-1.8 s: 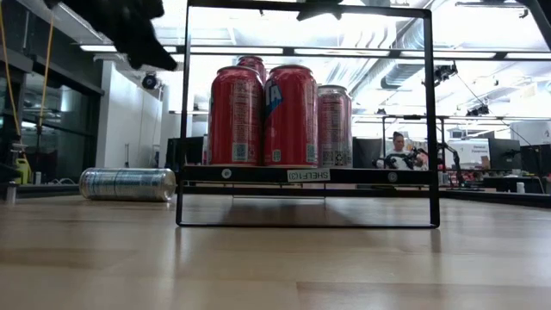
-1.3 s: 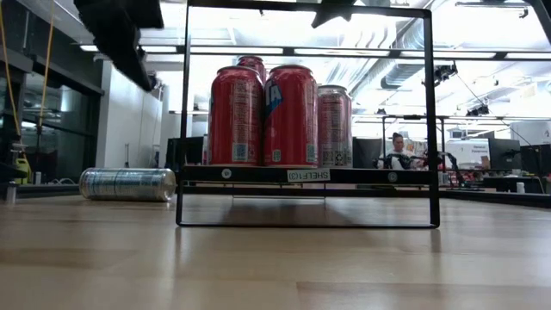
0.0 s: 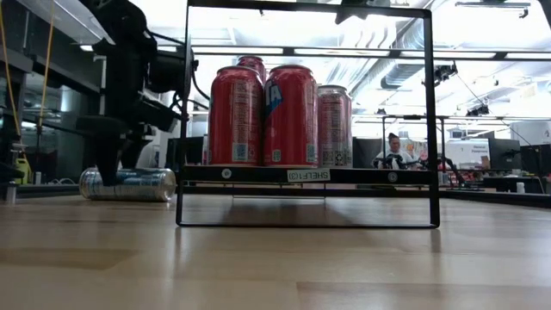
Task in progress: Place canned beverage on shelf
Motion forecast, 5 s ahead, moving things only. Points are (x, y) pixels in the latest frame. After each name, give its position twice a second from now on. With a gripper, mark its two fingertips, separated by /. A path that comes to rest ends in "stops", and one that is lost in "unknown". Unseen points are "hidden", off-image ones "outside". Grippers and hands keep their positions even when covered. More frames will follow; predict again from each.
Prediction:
slim silver and blue can: (127, 184) (128, 178) (134, 87) hidden hidden hidden hidden hidden hidden hidden hidden
robot's left gripper: (131, 177)/(116, 183) (114, 188)/(98, 193) (112, 100)/(109, 95) outside outside outside outside outside outside outside outside
robot's right gripper: (334, 24)/(334, 24) (333, 22)/(333, 22) (318, 2)/(318, 2) outside outside outside outside outside outside outside outside

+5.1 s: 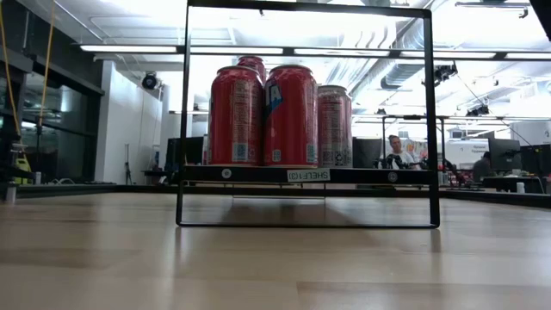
slim silver and blue can: hidden hidden (252, 3) (260, 1) hidden hidden hidden hidden hidden hidden (203, 20)
robot's left gripper: outside outside outside outside outside outside outside outside outside outside (189, 24)/(197, 10)

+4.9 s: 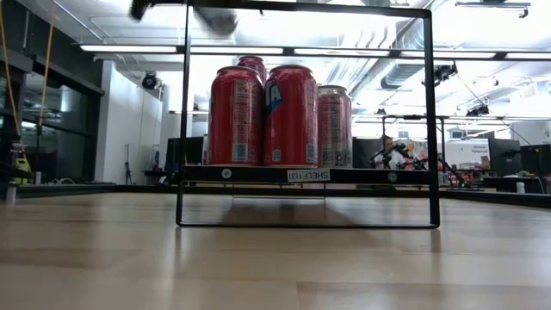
slim silver and blue can: (208, 4) (184, 85) (204, 101) (218, 108) (221, 112) hidden hidden hidden hidden (122, 184) (120, 184)
robot's left gripper: outside (184, 73)/(195, 68) (209, 86)/(220, 82) (224, 88)/(232, 85) (234, 89)/(240, 85) (246, 99)/(252, 95) (248, 98)/(253, 95) (246, 100)/(252, 96) (248, 95)/(257, 90) (233, 50)/(240, 38) (138, 100)/(148, 94)

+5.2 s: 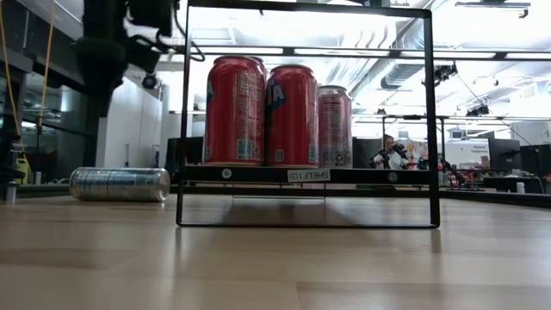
slim silver and blue can: (120, 184) (120, 184) (120, 184) (118, 184) (156, 97) (187, 32) (196, 11) (195, 7) (206, 4) hidden hidden
robot's left gripper: (105, 117)/(104, 114) (93, 146)/(84, 153) (104, 168)/(93, 177) (91, 184)/(77, 193) (107, 100)/(103, 98) (157, 37)/(157, 28) (163, 32)/(162, 24) (165, 30)/(162, 23) (168, 31)/(164, 21) outside outside
robot's right gripper: outside outside outside outside outside outside outside outside/(224, 11) outside outside outside

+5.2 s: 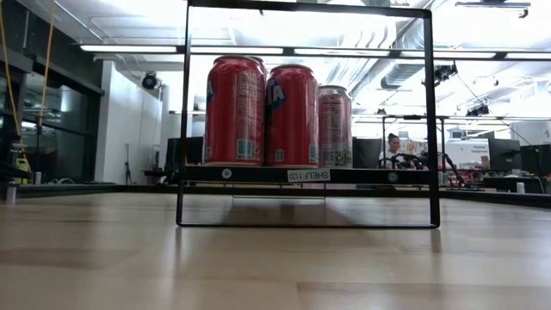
slim silver and blue can: hidden hidden hidden hidden hidden (200, 28) (206, 80) (219, 96) (222, 102) hidden hidden
robot's left gripper: outside outside outside outside outside (206, 12)/outside (221, 62)/(226, 53) (237, 76)/(242, 70) (242, 82)/(246, 76) (242, 85)/(246, 79) (244, 89)/(247, 84)
robot's right gripper: outside outside outside outside outside outside outside outside outside/(282, 41) (236, 10)/(257, 51) (230, 35)/(231, 38)

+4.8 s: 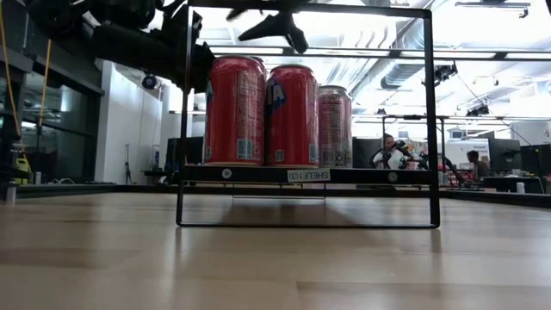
slim silver and blue can: hidden hidden hidden hidden (217, 102) (215, 85) (234, 59) (259, 52) (268, 50) (268, 48) (265, 31)
robot's left gripper: (242, 85)/(246, 79) (245, 90)/(248, 85) (244, 92)/(248, 87) (244, 93)/(248, 88) (240, 91)/(244, 87) (224, 74)/(228, 69) (252, 47)/(257, 41) (282, 46)/(288, 41) (287, 29)/(293, 24) (288, 25)/(294, 21) (280, 19)/(287, 16)
robot's right gripper: (227, 17)/(239, 38) (229, 51)/(230, 52) (224, 68)/(224, 68) (226, 77)/(226, 77) (224, 69)/(224, 69) (224, 22)/(224, 22) outside/(281, 11) outside/(297, 29) (262, 1)/(290, 32) (261, 9)/(290, 37) outside/(290, 27)

